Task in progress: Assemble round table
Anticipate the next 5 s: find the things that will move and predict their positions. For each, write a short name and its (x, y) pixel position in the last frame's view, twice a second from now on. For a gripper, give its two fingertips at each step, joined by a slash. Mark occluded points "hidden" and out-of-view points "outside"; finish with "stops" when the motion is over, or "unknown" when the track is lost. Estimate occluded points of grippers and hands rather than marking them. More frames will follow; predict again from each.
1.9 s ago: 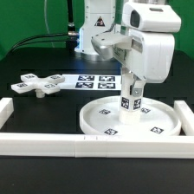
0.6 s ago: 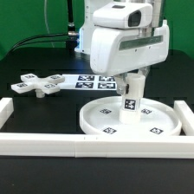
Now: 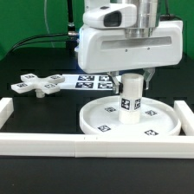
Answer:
gripper: (121, 92)/(140, 89) (121, 91)/(142, 91) (122, 89)/(142, 91) (116, 86)/(149, 87) (106, 80)/(138, 79) (75, 74)/(107, 72) (54, 73)/(84, 72) (35, 72)/(63, 72) (28, 72)/(56, 72) (21, 78)/(48, 79) (23, 80)/(50, 81)

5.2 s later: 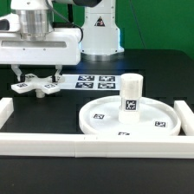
white cross-shaped table base: (39, 84) (39, 84) (41, 83) (46, 80) (75, 68) (109, 51) (117, 56) (122, 59) (125, 59) (130, 62) (133, 62)
gripper: (23, 81)/(51, 81) (24, 83)/(51, 84) (26, 85)/(52, 86) (31, 86)/(49, 86) (62, 72)/(81, 72) (100, 50)/(123, 49) (103, 59)/(129, 59) (108, 62)/(134, 62) (114, 59)/(139, 59) (118, 64)/(143, 64) (122, 65)/(147, 65)

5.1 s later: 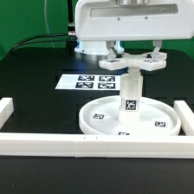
white cross-shaped table base: (133, 62) (130, 64) (131, 69) (132, 73) (132, 73) (132, 73) (133, 72) (134, 72) (133, 72) (132, 73) (133, 74)
gripper: (121, 64)/(146, 64) (119, 65)/(143, 65) (119, 73)/(143, 73) (119, 75)/(143, 75) (119, 75)/(143, 75) (119, 75)/(143, 76) (125, 73)/(140, 77) (128, 72)/(137, 78) (134, 72)/(130, 78) (140, 72)/(125, 79) (142, 61)/(126, 69)

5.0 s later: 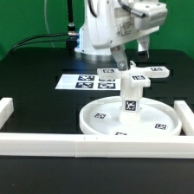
gripper: (142, 61)/(126, 69) (144, 53)/(131, 59) (134, 55)/(150, 58) (130, 58)/(157, 58) (126, 61)/(163, 58) (125, 63)/(161, 57) (126, 64)/(154, 57) (126, 67)/(144, 58) (124, 73)/(141, 63) (123, 81)/(140, 70) (124, 81)/(138, 72)

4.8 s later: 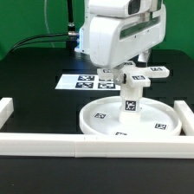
gripper: (122, 82)/(139, 71) (124, 80)/(137, 73) (119, 79)/(139, 75) (122, 77)/(146, 77) (122, 76)/(145, 79) (126, 75)/(139, 79) (131, 75)/(133, 80) (134, 65)/(136, 72) (134, 58)/(143, 64) (131, 59)/(161, 61) (126, 63)/(162, 61)

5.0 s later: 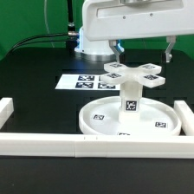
gripper: (126, 63)/(162, 61) (126, 64)/(161, 59) (128, 65)/(154, 59) (127, 65)/(143, 58) (133, 69)/(132, 61) (131, 76)/(129, 67) (130, 80)/(130, 70) (129, 80)/(129, 73) (127, 80)/(130, 73) (121, 78)/(138, 75) (122, 75)/(145, 75)

